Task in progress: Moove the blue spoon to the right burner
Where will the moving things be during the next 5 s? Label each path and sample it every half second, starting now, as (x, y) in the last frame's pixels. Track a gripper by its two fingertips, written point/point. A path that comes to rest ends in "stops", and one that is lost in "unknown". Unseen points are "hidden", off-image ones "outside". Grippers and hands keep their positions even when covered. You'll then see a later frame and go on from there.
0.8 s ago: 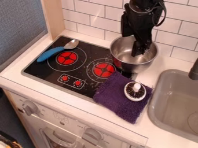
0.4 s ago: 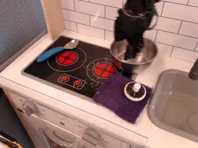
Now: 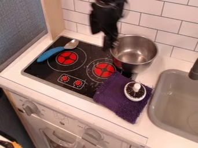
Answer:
blue-handled spoon: (58, 51) (58, 51) (58, 51) (58, 51) (59, 53) (59, 54) (54, 53) (59, 56) (75, 63) (91, 70) (102, 72)
black robot gripper: (105, 51)/(94, 34) (75, 48)/(63, 34) (64, 52)/(52, 40) (61, 56)/(51, 47) (60, 58)/(52, 51) (58, 60)/(52, 54) (54, 59)/(47, 53) (60, 62)/(52, 57) (77, 69)/(68, 64) (94, 76)/(84, 72) (106, 78)/(96, 75)

